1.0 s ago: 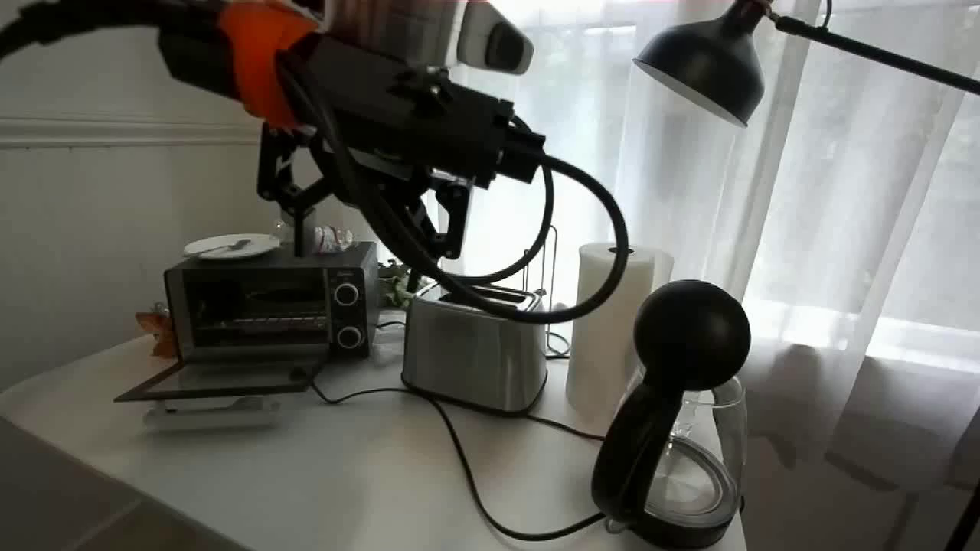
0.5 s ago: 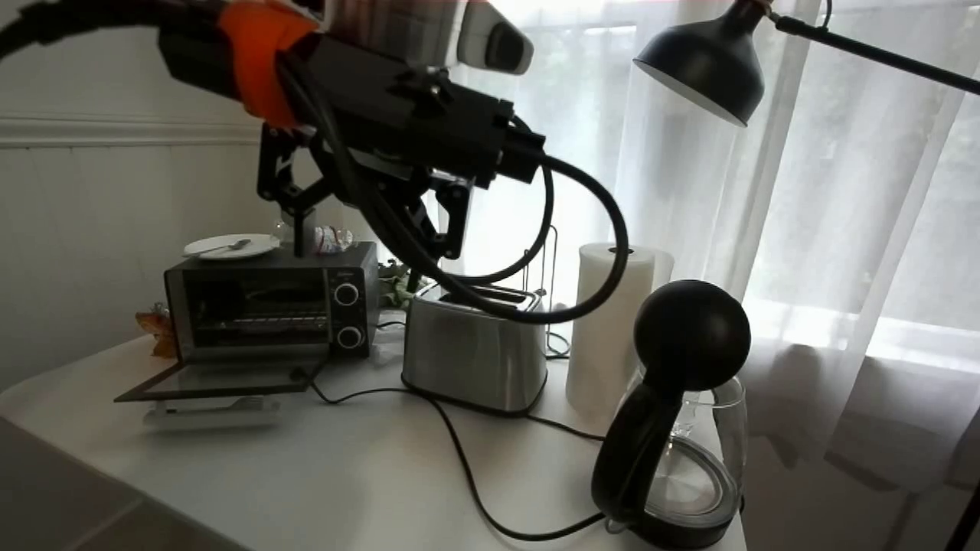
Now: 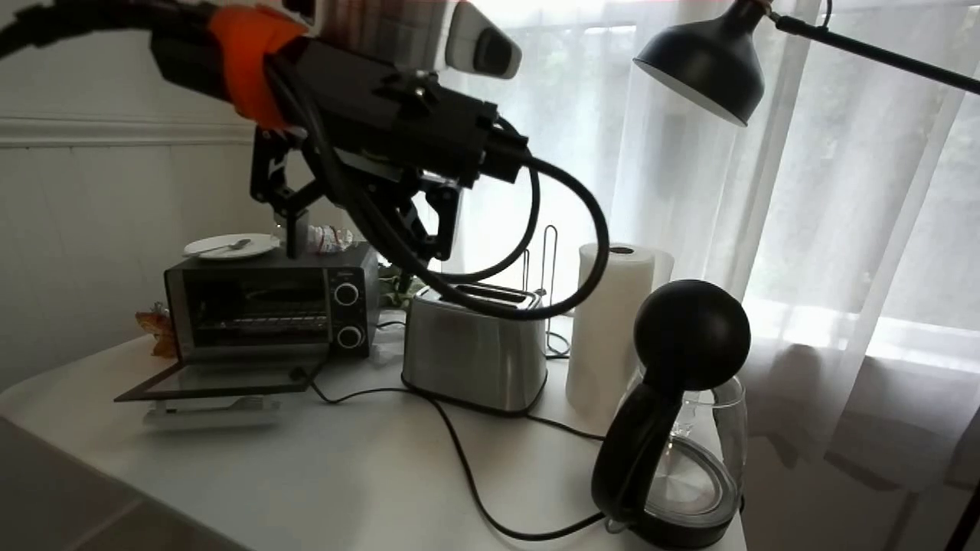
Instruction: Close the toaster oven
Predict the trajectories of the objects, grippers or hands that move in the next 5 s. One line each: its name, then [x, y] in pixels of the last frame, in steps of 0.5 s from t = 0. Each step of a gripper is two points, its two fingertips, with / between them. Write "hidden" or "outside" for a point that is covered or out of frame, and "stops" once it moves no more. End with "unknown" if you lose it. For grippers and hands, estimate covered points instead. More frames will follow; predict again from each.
gripper: [403, 289]/[304, 258] [328, 328]/[233, 296] [281, 317]/[213, 274] [292, 324]/[239, 282] [284, 400]/[239, 355] [277, 424]/[235, 376] [280, 424]/[239, 376] [269, 422]/[241, 373] [298, 406]/[289, 383] [316, 412]/[316, 411] [312, 420]/[312, 419]

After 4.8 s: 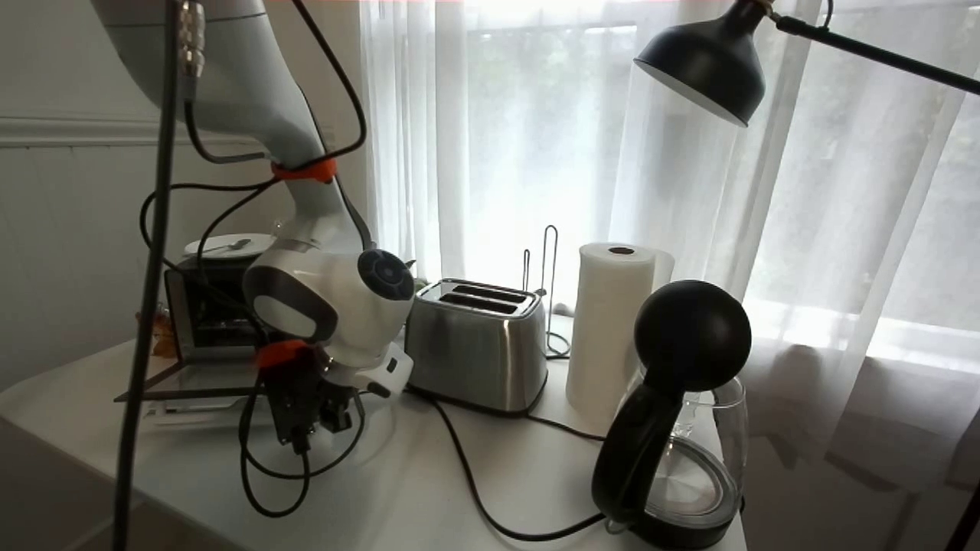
toaster oven glass door: [228, 381] [228, 381] [228, 381] [228, 376] [228, 363] [232, 343] [238, 331] [243, 322] [247, 318] [251, 315] [254, 312]
gripper: [315, 419]/[315, 419] [312, 413]/[312, 412] [307, 403]/[306, 402] [299, 395]/[299, 395] [299, 371]/[299, 370] [301, 333]/[301, 333] [293, 313]/[293, 312] [290, 298]/[290, 297] [295, 289]/[295, 289] [297, 288]/[297, 288] [321, 296]/[321, 295]

